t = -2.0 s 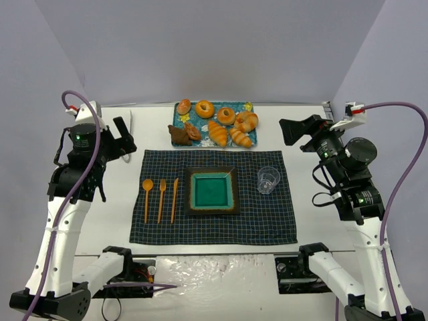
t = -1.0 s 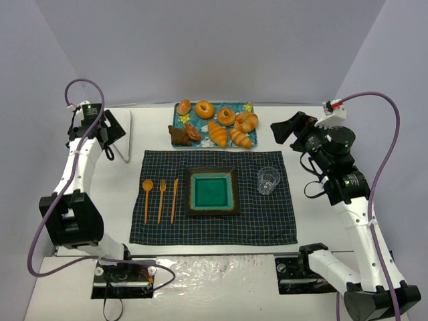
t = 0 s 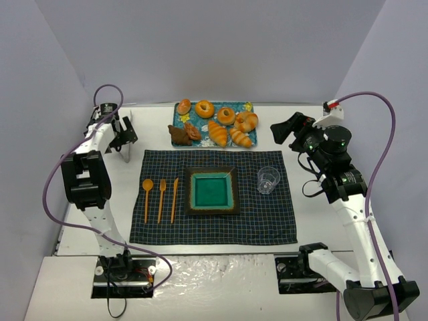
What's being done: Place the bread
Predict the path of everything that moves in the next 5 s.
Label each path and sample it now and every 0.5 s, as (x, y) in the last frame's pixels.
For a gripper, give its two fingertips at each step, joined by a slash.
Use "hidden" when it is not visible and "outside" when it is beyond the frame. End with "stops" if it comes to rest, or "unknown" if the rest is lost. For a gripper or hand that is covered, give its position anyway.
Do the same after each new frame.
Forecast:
left gripper: (108, 122)/(125, 117) (111, 125)/(128, 121) (112, 126)/(129, 122) (113, 124)/(129, 120) (113, 124)/(130, 120) (113, 123)/(129, 119) (114, 123)/(129, 119) (115, 123)/(127, 120) (114, 124)/(126, 120) (115, 126)/(125, 123) (117, 126)/(127, 123)
right gripper: (278, 142)/(290, 147) (278, 143)/(290, 148) (278, 144)/(290, 148) (278, 145)/(290, 149) (278, 145)/(290, 150) (278, 146)/(290, 151) (278, 147)/(290, 152) (279, 149)/(291, 154) stops

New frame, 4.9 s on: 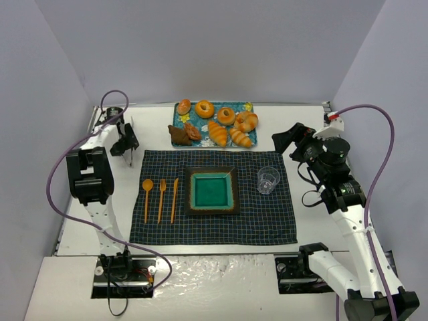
metal tongs: (126, 139) (124, 134) (124, 128) (135, 122) (153, 125) (160, 134) (165, 138) (168, 140) (169, 140) (170, 138) (171, 131)
dark brown croissant: (179, 136) (179, 136) (179, 136) (179, 136) (179, 136) (179, 136) (179, 136) (180, 136) (180, 135) (181, 133) (183, 125)
left gripper: (118, 127)/(128, 124) (115, 119)/(125, 116) (113, 112)/(124, 108) (122, 106)/(133, 103) (141, 107)/(152, 105) (149, 114)/(159, 112) (153, 119)/(164, 117) (157, 123)/(167, 121) (158, 124)/(168, 122) (161, 122)/(169, 120) (161, 115)/(170, 114)

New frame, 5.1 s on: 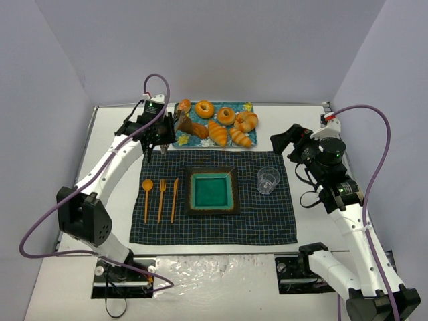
metal tongs: (171, 130) (171, 128) (179, 149) (183, 172) (187, 185) (187, 185) (187, 185) (187, 185) (187, 185) (180, 175) (164, 140)
dark brown croissant: (184, 123) (185, 121) (199, 141) (205, 167) (208, 182) (207, 181) (207, 181) (206, 181) (203, 183) stops
left gripper: (161, 114)/(170, 112) (159, 114)/(168, 112) (164, 133)/(174, 133) (165, 156)/(175, 157) (171, 169)/(181, 170) (171, 169)/(181, 171) (171, 169)/(181, 171) (171, 169)/(181, 170) (170, 167)/(182, 169) (165, 158)/(178, 159) (153, 123)/(166, 122)

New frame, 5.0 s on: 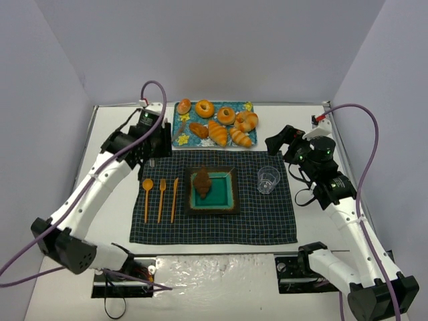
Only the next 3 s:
metal tongs: (167, 141) (131, 127) (122, 131) (119, 138) (121, 143) stops
left gripper: (155, 124)/(168, 123) (128, 113)/(139, 111) (117, 118)/(127, 115) (112, 126)/(124, 123) (112, 131)/(127, 127) (118, 119)/(135, 115) (154, 94)/(175, 91)

